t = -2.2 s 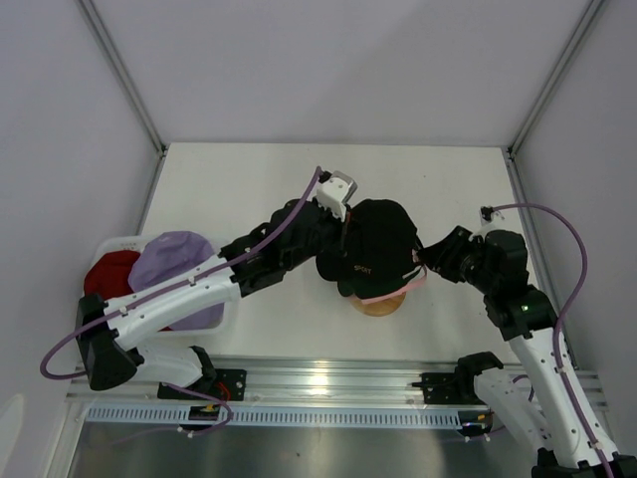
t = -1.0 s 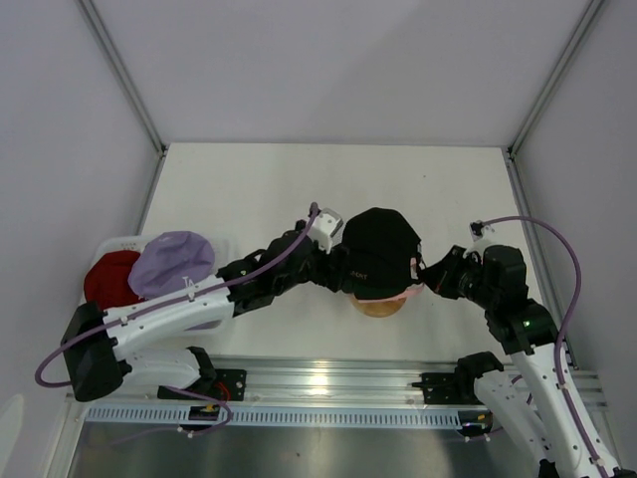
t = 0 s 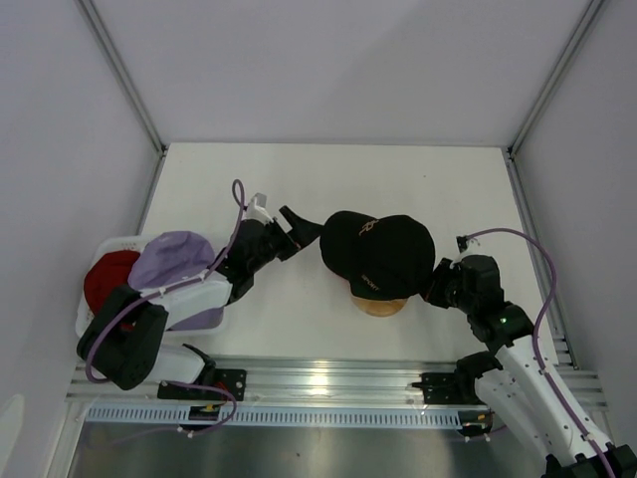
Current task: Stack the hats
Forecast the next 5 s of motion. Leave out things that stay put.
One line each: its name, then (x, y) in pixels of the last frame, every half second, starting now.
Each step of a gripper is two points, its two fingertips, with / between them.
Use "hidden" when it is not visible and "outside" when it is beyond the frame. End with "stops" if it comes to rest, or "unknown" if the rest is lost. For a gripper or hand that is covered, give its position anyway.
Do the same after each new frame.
wooden hat stand: (381, 284) (381, 283) (381, 283) (380, 280) (381, 280) (383, 281) (390, 284) (394, 284) stops
pink cap: hidden hidden (378, 263) hidden hidden (383, 261) (389, 263) (392, 264) hidden (395, 265) (395, 265)
dark green cap: hidden hidden hidden hidden hidden (378, 260) hidden hidden (392, 267) stops
robot's left gripper: (305, 240)/(323, 227) (321, 220)/(336, 218) (342, 227)/(342, 227) (334, 231)/(334, 231) (333, 240)/(333, 240) (335, 244)/(335, 244) (345, 242)/(345, 242) (349, 246)/(350, 246) (316, 265)/(338, 267) (274, 244)/(307, 246) (194, 248)/(228, 234)
robot's right gripper: (416, 285)/(416, 285) (416, 284)/(416, 284) (417, 283)/(417, 283) (418, 280)/(418, 280) (417, 276)/(417, 276) (429, 272)/(429, 272) (440, 280)/(440, 280) (440, 281)/(440, 281) (443, 239)/(479, 255) (417, 209)/(454, 214) (355, 219)/(390, 204)

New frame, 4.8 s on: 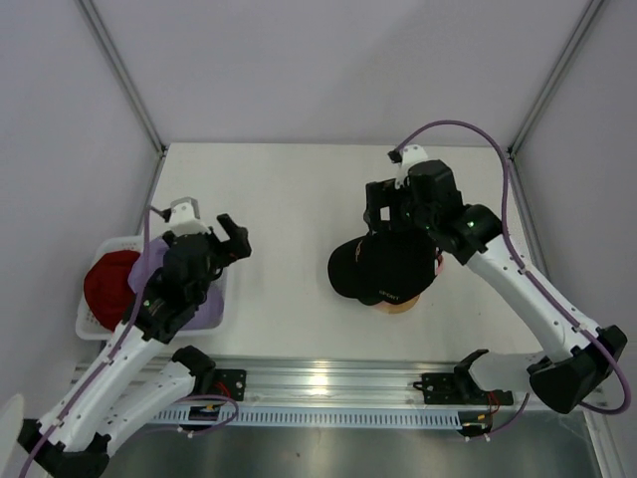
black cap: (386, 263) (386, 263) (389, 260) (408, 266) stops
purple cap: (178, 279) (178, 279) (178, 279) (178, 279) (178, 279) (186, 267) (207, 232) (277, 224) (359, 235) (386, 240) (399, 234)
wooden hat stand: (395, 281) (395, 281) (396, 280) (413, 285) stops
pink cap: (395, 265) (395, 265) (396, 265) (414, 269) stops
dark green cap: (392, 266) (392, 266) (393, 262) (411, 267) stops
robot's left gripper: (210, 239)/(245, 229) (164, 262)/(200, 243) (145, 270)/(179, 246) (149, 271)/(181, 246) (164, 273)/(192, 249) (184, 279)/(186, 277) (187, 241)/(187, 241) (292, 218)/(292, 218) (356, 218)/(356, 218) (379, 223)/(379, 223) (392, 213)/(392, 213)
robot's right gripper: (366, 216)/(401, 206) (368, 233)/(404, 220) (375, 220)/(412, 214) (396, 224)/(434, 219) (400, 204)/(441, 197) (409, 204)/(450, 200) (399, 200)/(439, 196) (385, 196)/(421, 194) (429, 210)/(462, 213) (445, 236)/(477, 248) (438, 241)/(463, 253)

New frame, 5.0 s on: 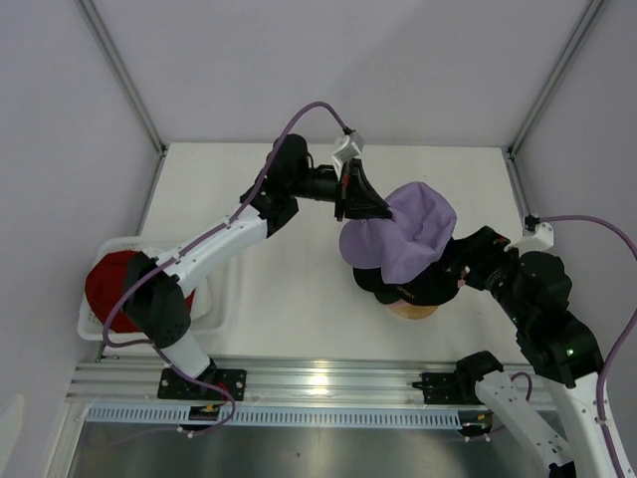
purple cap: (400, 233) (405, 227) (406, 227) (406, 229) (405, 230) (410, 238) (414, 250) (416, 257) stops
robot's left gripper: (393, 213)/(393, 213) (397, 206)/(397, 206) (398, 208)/(398, 208) (400, 208)/(400, 208) (401, 208)/(401, 208) (398, 208)/(398, 208) (398, 225)/(398, 225) (374, 223)/(383, 248) (347, 224)/(365, 225) (363, 224)/(370, 220) (370, 232)/(376, 227)
robot's right gripper: (439, 242)/(464, 254) (450, 242)/(473, 254) (437, 233)/(458, 244) (441, 234)/(462, 245) (434, 243)/(434, 243) (468, 256)/(468, 256) (468, 274)/(468, 274) (463, 281)/(463, 281) (459, 282)/(459, 282) (454, 281)/(456, 282) (453, 280)/(454, 281)

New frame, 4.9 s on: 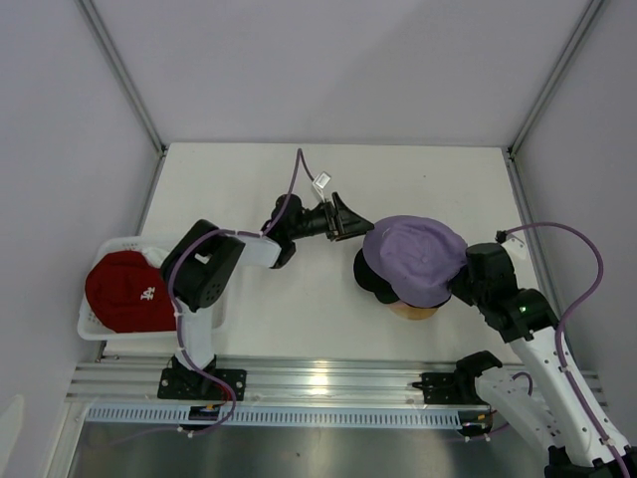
robot's left gripper: (367, 231)/(374, 226) (374, 228)/(374, 228) (365, 235)/(365, 235) (361, 238)/(361, 238) (356, 246)/(356, 246) (357, 249)/(357, 249) (357, 249)/(357, 249) (359, 249)/(359, 249) (357, 249)/(357, 249) (350, 254)/(350, 254) (352, 255)/(352, 255)
robot's right gripper: (453, 280)/(455, 281) (454, 280)/(456, 282) (459, 278)/(461, 280) (465, 274)/(465, 274) (466, 267)/(470, 270) (467, 262)/(472, 265) (465, 261)/(465, 261) (471, 256)/(471, 256) (475, 248)/(475, 248) (471, 242)/(471, 242) (472, 235)/(472, 235)

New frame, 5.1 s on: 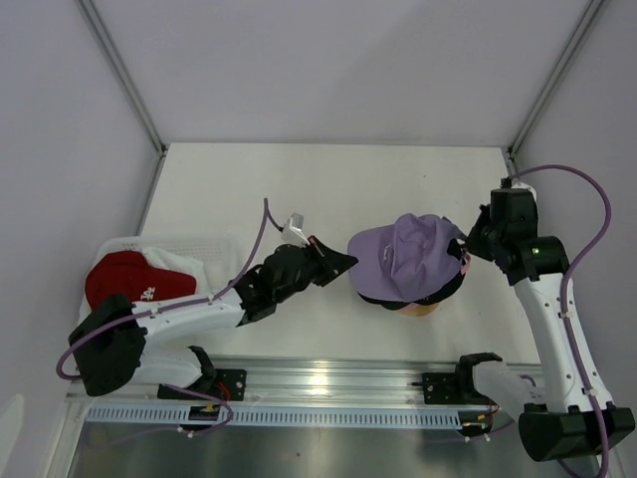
wooden hat stand: (416, 284) (417, 283) (419, 281) (420, 279) (419, 276) (412, 274) stops
dark green cap: (415, 270) (417, 269) (419, 267) (420, 264) (418, 261) (411, 259) stops
robot's left gripper: (354, 259)/(354, 259) (357, 261)/(357, 261) (358, 264)/(358, 264) (364, 258)/(364, 258) (365, 261)/(366, 261) (343, 283)/(353, 280) (301, 235)/(329, 236) (179, 214)/(211, 195) (131, 285)/(146, 249) (102, 322)/(103, 284) (130, 312)/(131, 298)
robot's right gripper: (472, 242)/(472, 242) (469, 250)/(469, 250) (468, 251)/(468, 251) (470, 250)/(470, 250) (469, 251)/(469, 251) (465, 250)/(470, 252) (469, 237)/(507, 253) (452, 204)/(488, 217) (408, 220)/(441, 224) (395, 216)/(425, 217) (392, 204)/(423, 205)

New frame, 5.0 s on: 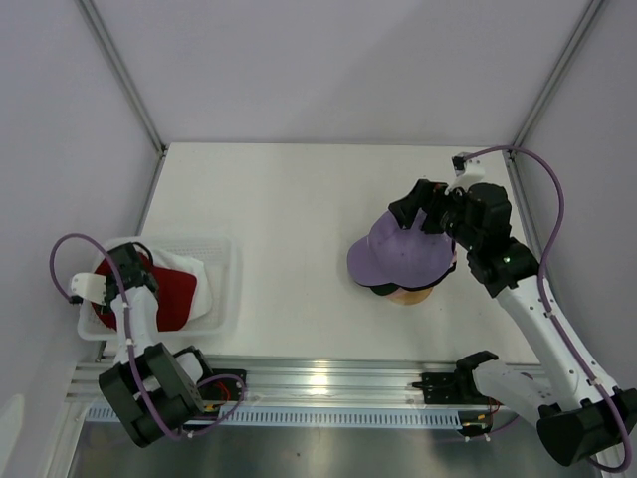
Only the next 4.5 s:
red cap: (142, 293) (154, 253) (255, 227) (315, 224) (335, 220) (343, 221) (346, 218) (363, 216) (395, 223) (403, 236)
white cap: (170, 286) (181, 280) stops
robot's left gripper: (130, 309)/(131, 302) (137, 241)/(137, 241) (240, 212)/(240, 212) (304, 202)/(304, 202) (322, 192)/(322, 192) (329, 196)/(329, 196) (334, 193)/(334, 193) (343, 188)/(343, 188) (380, 197)/(380, 197) (348, 195)/(371, 213)
robot's right gripper: (391, 205)/(423, 205) (388, 196)/(420, 196) (384, 185)/(412, 180) (377, 205)/(399, 197) (404, 212)/(425, 213) (404, 209)/(420, 211) (398, 217)/(410, 218) (425, 210)/(425, 210) (467, 241)/(467, 241) (474, 251)/(474, 251)

